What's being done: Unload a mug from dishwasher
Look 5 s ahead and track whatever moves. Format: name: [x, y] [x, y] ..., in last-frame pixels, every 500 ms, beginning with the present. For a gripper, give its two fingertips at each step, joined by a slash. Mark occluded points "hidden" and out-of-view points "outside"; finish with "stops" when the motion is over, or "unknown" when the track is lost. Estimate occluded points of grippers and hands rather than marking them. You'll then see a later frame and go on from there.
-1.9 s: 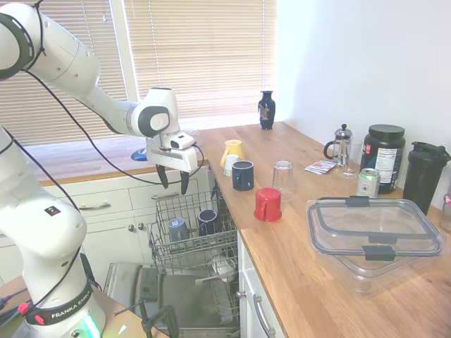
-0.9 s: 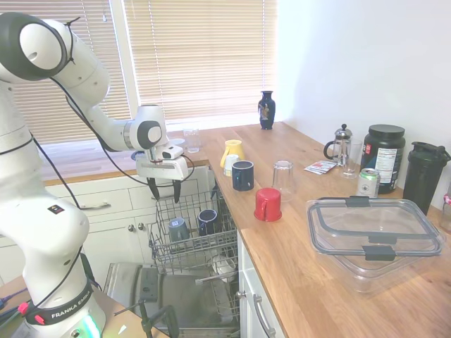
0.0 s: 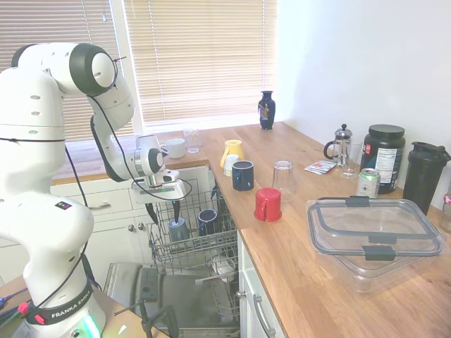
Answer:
gripper: [177, 221]/[158, 223] [176, 226]/[157, 229] [178, 229]/[159, 231] [183, 231]/[165, 234] [189, 232]/[172, 235] [189, 231]/[171, 234] [188, 232]/[170, 234] [186, 237]/[176, 237] [183, 238]/[179, 238] [183, 237]/[181, 237] [182, 232]/[181, 232]

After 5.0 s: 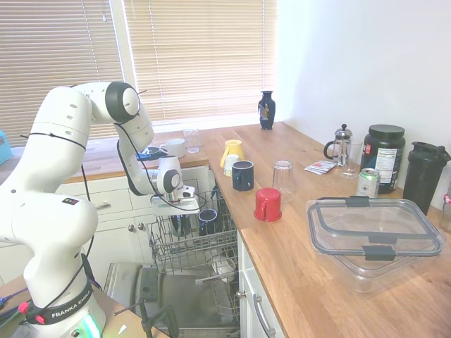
light gray-blue mug: [180, 224] [183, 209] [185, 194] [193, 182] [204, 173] [211, 169] [218, 175] [226, 179] [235, 183] [244, 186] [246, 187]
dark teal mug with white rim: [242, 175] [242, 175] [242, 175] [242, 175] [242, 175] [242, 175] [242, 175] [245, 176] [249, 176] [254, 176] [254, 176]
gripper: [182, 232]/[181, 232] [182, 220]/[180, 220] [186, 201]/[184, 201] [194, 190]/[192, 190] [204, 182]/[202, 183] [210, 176]/[208, 176] [215, 182]/[213, 182] [226, 190]/[224, 190] [233, 195]/[232, 194] [241, 197]/[239, 196] [246, 202]/[244, 202]

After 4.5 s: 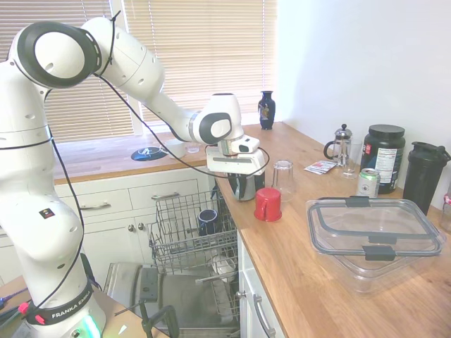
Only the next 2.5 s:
gripper: [241, 197]/[239, 196] [246, 202]/[244, 202] [247, 202]/[245, 202] [251, 198]/[249, 198] [255, 191]/[237, 188] [234, 183]/[212, 179]

